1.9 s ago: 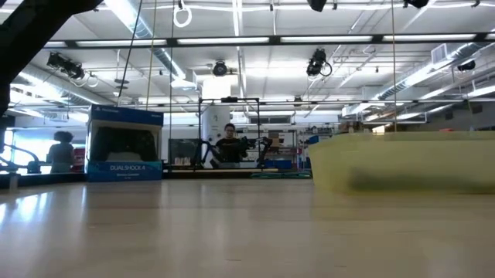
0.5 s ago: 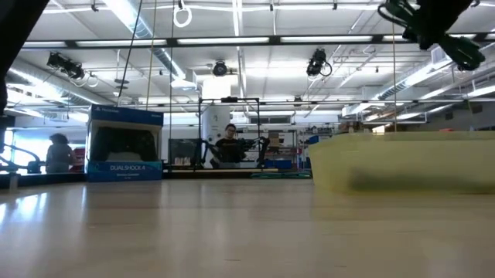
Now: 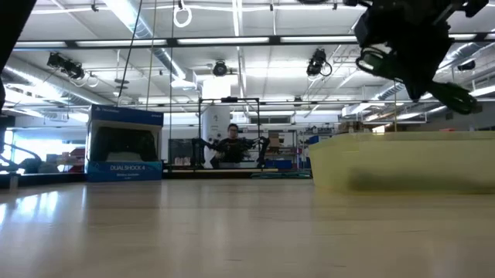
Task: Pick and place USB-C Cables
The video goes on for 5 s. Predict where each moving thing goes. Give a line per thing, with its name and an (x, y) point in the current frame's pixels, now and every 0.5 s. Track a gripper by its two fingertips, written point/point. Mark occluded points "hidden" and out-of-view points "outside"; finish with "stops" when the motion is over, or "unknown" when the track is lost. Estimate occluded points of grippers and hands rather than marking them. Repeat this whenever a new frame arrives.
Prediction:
dark green cable bundle: (416, 80) (414, 169) (414, 175) stops
light grey cable bundle: hidden hidden hidden hidden hidden hidden hidden hidden (433, 69) (413, 91) (394, 118)
robot's right gripper: (420, 94)/(417, 96) (423, 101)/(415, 107) (459, 9)/(446, 30) outside outside outside outside outside outside (417, 98)/(415, 98) (403, 120)/(402, 121)

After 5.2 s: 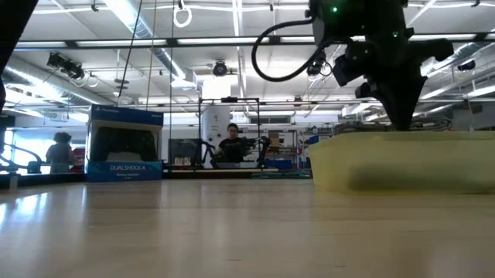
light grey cable bundle: (393, 127) (404, 167) stops
robot's left gripper: outside outside outside (262, 42)/(269, 36) (261, 86)/(266, 82) (259, 122)/(260, 122) (267, 130)/(270, 132) (256, 143)/(260, 144) (257, 152)/(260, 152) (264, 159)/(267, 160) (266, 162)/(268, 162)
robot's right gripper: (404, 130)/(403, 130) (404, 128)/(399, 131) (414, 112)/(410, 116) (397, 61)/(391, 72) outside/(353, 5) outside outside outside outside stops

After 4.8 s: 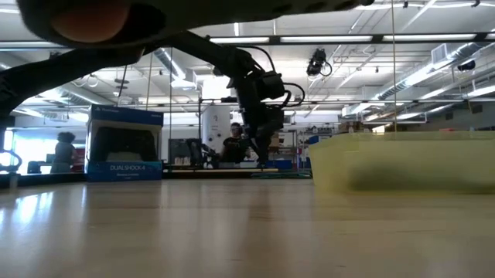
teal cable bundle: (282, 175) (282, 175) (282, 175) (282, 175) (282, 175) (282, 175) (282, 175) (282, 175) (282, 175) (282, 175) (296, 151)
robot's left gripper: (265, 161)/(267, 161) (262, 165)/(264, 165) (266, 116)/(266, 116) outside outside outside outside outside outside outside outside
robot's right gripper: outside outside outside (311, 83)/(316, 85) (313, 148)/(315, 145) (298, 155)/(298, 147) (295, 164)/(296, 156) (291, 166)/(293, 158) (298, 176)/(299, 166) (300, 178)/(300, 169) (309, 177)/(309, 177)

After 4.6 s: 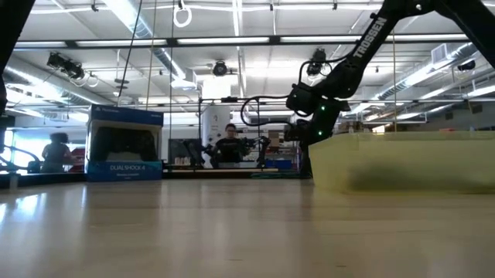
teal cable bundle: (282, 175) (299, 145) (316, 114) (350, 95) (391, 92) (415, 131) (433, 164) stops
robot's left gripper: outside outside outside outside outside outside outside (284, 25)/(284, 24) (277, 94)/(278, 93) (269, 100)/(270, 99) (259, 95)/(260, 95)
robot's right gripper: (301, 178)/(301, 170) (313, 177)/(313, 177) (324, 125)/(324, 125) (380, 78)/(380, 78) (426, 77)/(425, 78) (452, 92)/(444, 99) (458, 87)/(453, 94) (473, 81)/(473, 81) outside outside outside

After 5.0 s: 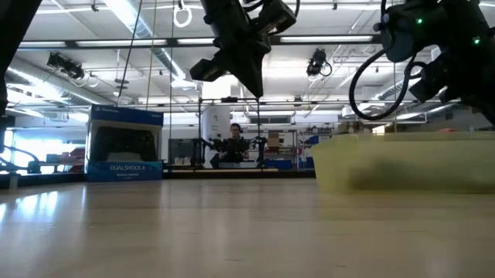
translucent yellow plastic bin: (418, 162) (399, 163) (380, 163) (359, 164) (328, 164) (301, 164) (285, 164) (266, 164) (261, 164) stops
dark green cable bundle: (416, 176) (392, 177) (367, 178) (341, 178) (310, 178) (282, 179) (266, 179) (247, 178) (244, 178) stops
light grey cable bundle: (407, 168) (384, 168) (361, 169) (336, 170) (306, 170) (278, 171) (262, 171) (244, 171) stops
teal cable bundle: (435, 164) (413, 165) (391, 166) (367, 166) (336, 166) (308, 167) (291, 168) (273, 167) (268, 167) stops
robot's left gripper: (259, 95)/(260, 95) (261, 93)/(262, 92) (259, 94)/(259, 93) (222, 103)/(223, 103) (206, 143)/(206, 143) (206, 152)/(206, 152) (189, 153)/(189, 153) (180, 153)/(179, 153) (176, 153)/(176, 153) (180, 154)/(180, 154) (181, 154)/(181, 154)
robot's right gripper: outside outside outside (436, 142)/(436, 142) (417, 145)/(417, 145) (380, 140)/(380, 140) (366, 149)/(366, 149) (348, 152)/(348, 152) (337, 153)/(337, 153) stops

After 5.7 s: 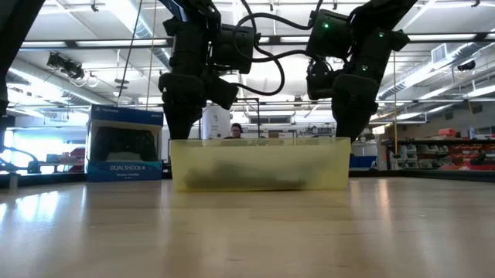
robot's left gripper: (180, 154)/(180, 154) (181, 154)/(180, 154) (174, 153)/(173, 153) (163, 139)/(163, 139) (234, 51)/(235, 50) outside outside outside outside stops
robot's right gripper: (336, 153)/(336, 153) (337, 153)/(337, 153) (340, 152)/(340, 153) (341, 141)/(342, 143) (335, 74)/(334, 79) (375, 21)/(375, 22) outside outside outside outside outside

